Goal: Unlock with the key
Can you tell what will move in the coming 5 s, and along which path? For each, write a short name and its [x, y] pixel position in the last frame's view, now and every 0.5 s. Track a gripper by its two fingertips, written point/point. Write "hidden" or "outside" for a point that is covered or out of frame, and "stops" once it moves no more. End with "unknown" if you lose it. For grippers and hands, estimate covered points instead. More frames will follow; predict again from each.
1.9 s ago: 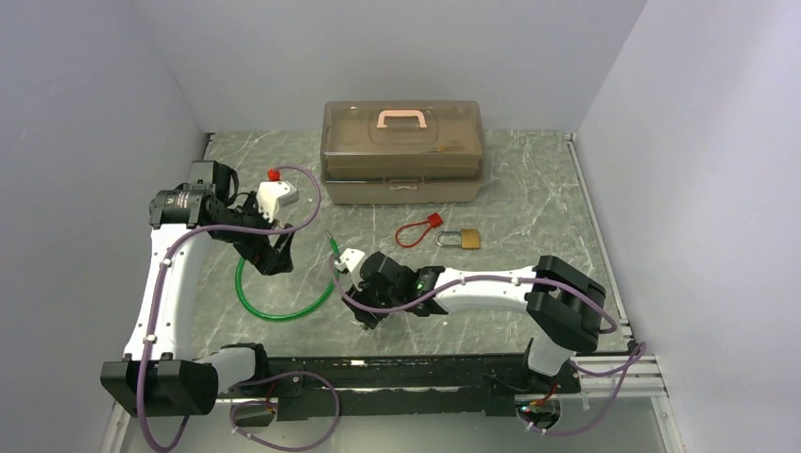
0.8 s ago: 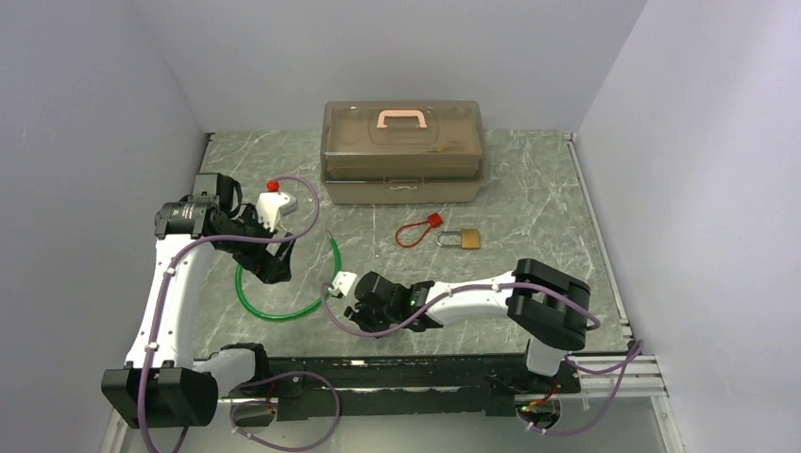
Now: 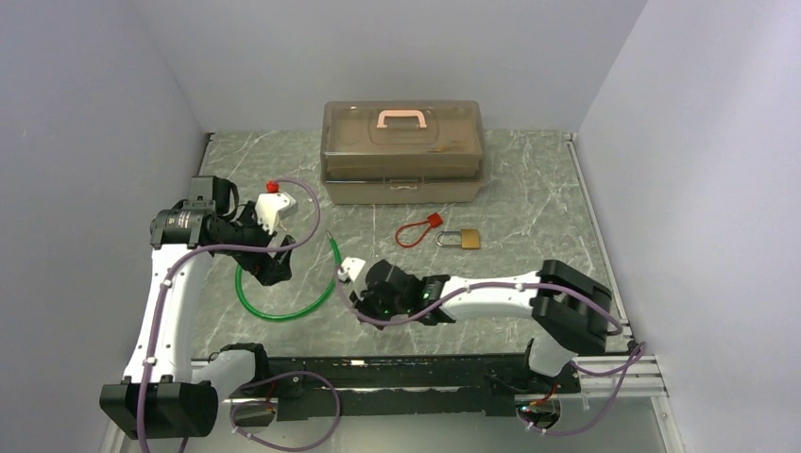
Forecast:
small silver keys on a ring: hidden hidden [353, 286] [349, 271] [353, 268] [354, 269] [355, 268] [355, 267] [351, 266] [343, 273] [314, 329]
robot's left gripper: [267, 251]/[290, 276] [321, 266]/[329, 298] [338, 266]/[336, 310] [355, 267]/[354, 293] [353, 276]/[353, 278] [353, 258]/[353, 285] [354, 268]/[354, 268] [351, 268]/[351, 268] [350, 268]/[350, 268] [345, 267]/[345, 267] [343, 272]/[343, 272]
robot's right gripper: [360, 317]/[360, 317] [357, 297]/[358, 296] [351, 277]/[351, 276] [348, 264]/[348, 264] [353, 260]/[353, 260] [354, 260]/[354, 260] [354, 256]/[354, 256] [361, 260]/[361, 259] [362, 260]/[362, 260] [366, 261]/[373, 247] [365, 276]/[373, 257]

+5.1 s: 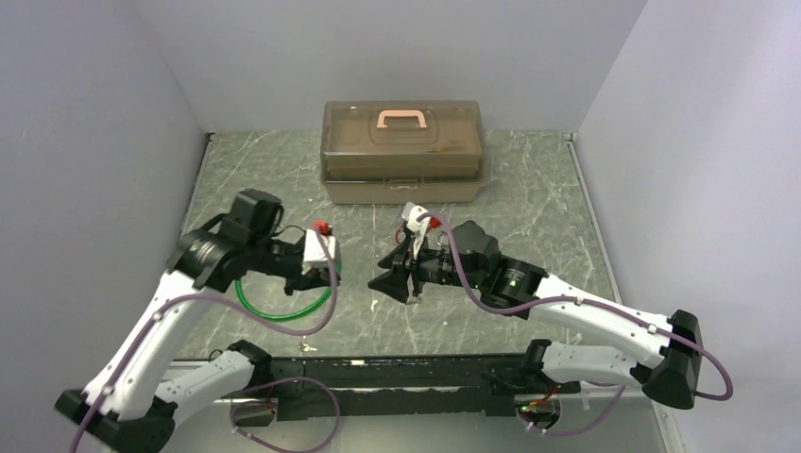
small silver keys on a ring: [305, 345] [309, 348] hidden hidden hidden [339, 327] [339, 327] [339, 327] hidden hidden hidden
robot's left gripper: [340, 280]/[340, 283] [309, 335]/[306, 346] [308, 339]/[302, 348] [309, 338]/[301, 346] [311, 337]/[302, 345] [335, 325]/[334, 325] [378, 290]/[378, 290] [341, 318]/[334, 329] [350, 323]/[342, 332] [346, 327]/[346, 327] [361, 299]/[361, 299]
robot's right gripper: [369, 283]/[378, 264] [382, 294]/[393, 274] [399, 276]/[412, 259] [414, 262]/[429, 246] [419, 258]/[434, 242] [425, 254]/[437, 241] [437, 250]/[446, 242] [436, 249]/[451, 239] [437, 249]/[452, 239] [440, 248]/[454, 239] [441, 242]/[452, 235]

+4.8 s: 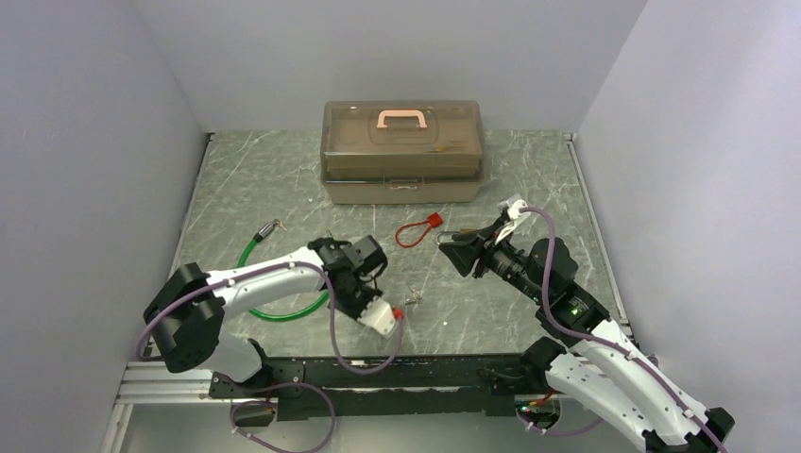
small silver keys on a ring: hidden hidden hidden [400, 196] [404, 191] [405, 190] [402, 189] [401, 191] [399, 194] [398, 205] [397, 222]
robot's left gripper: [354, 312]/[354, 312] [359, 301]/[359, 301] [390, 217]/[390, 217] [397, 194]/[397, 194] [399, 188]/[399, 188] [399, 189]/[399, 189] [396, 184]/[396, 184] [395, 182]/[395, 182] [394, 186]/[395, 188] [391, 215]/[389, 231] [387, 214]/[385, 228]
robot's right gripper: [441, 243]/[452, 235] [441, 244]/[450, 237] [429, 247]/[441, 232] [424, 216]/[434, 192] [408, 204]/[421, 178] [404, 188]/[414, 166] [401, 188]/[408, 170] [402, 181]/[402, 181] [402, 181]/[402, 181] [402, 198]/[402, 197] [399, 214]/[399, 214]

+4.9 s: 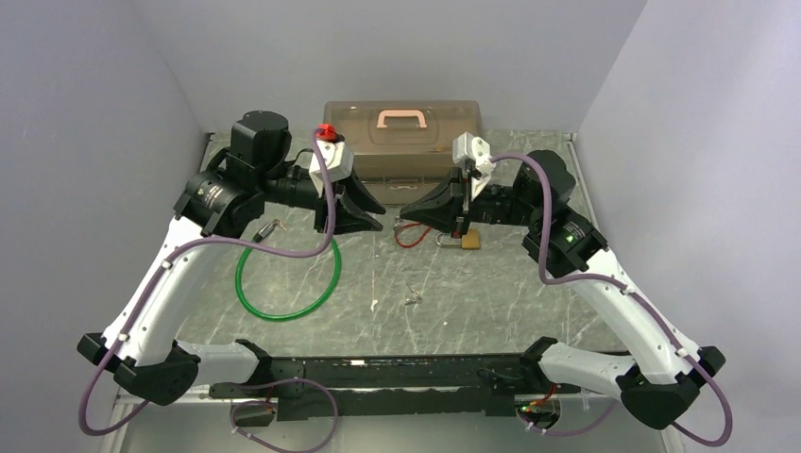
robot's left gripper: [385, 213]/[383, 227] [397, 226]/[395, 235] [388, 224]/[387, 235] [391, 218]/[389, 228] [392, 229]/[392, 229] [393, 230]/[393, 230] [390, 219]/[390, 219] [389, 216]/[389, 216] [388, 213]/[388, 213] stops
robot's right gripper: [400, 212]/[400, 212] [396, 216]/[396, 216] [397, 219]/[397, 218] [393, 224]/[393, 223] [392, 223]/[392, 223] [398, 231]/[401, 206] [406, 227]/[407, 220] [394, 217]/[394, 213] [397, 224]/[399, 209] [398, 222]/[400, 206] [391, 207]/[392, 201]

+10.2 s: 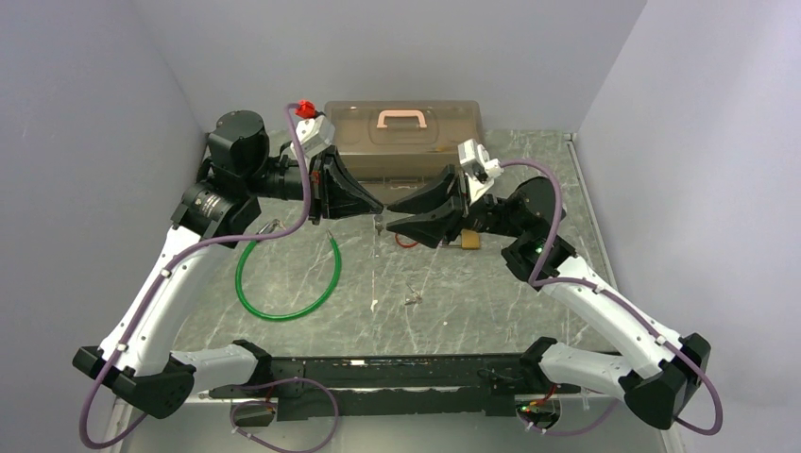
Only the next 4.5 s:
small silver keys on a ring: [378, 223] [377, 222] [377, 222] [376, 219] [382, 225] [416, 258] [441, 260] [459, 255] stops
red cable padlock: [418, 230] [418, 230] [418, 230] [418, 230] [418, 230] [418, 230] [418, 230] [418, 230] [417, 230] [394, 249]
robot's left gripper: [381, 208]/[381, 208] [381, 205]/[381, 205] [380, 204]/[380, 204] [379, 202]/[379, 202] [378, 201]/[378, 207] [375, 177]/[380, 206] [402, 231]/[406, 254] [402, 237]/[404, 253] [403, 252]/[403, 255] [367, 286]/[366, 287]
robot's right gripper: [387, 224]/[388, 206] [379, 217]/[379, 200] [375, 213]/[374, 202] [373, 209]/[373, 208] [376, 214]/[376, 214] [411, 253]/[411, 253] [447, 250]/[447, 250] [457, 244]/[457, 244] stops

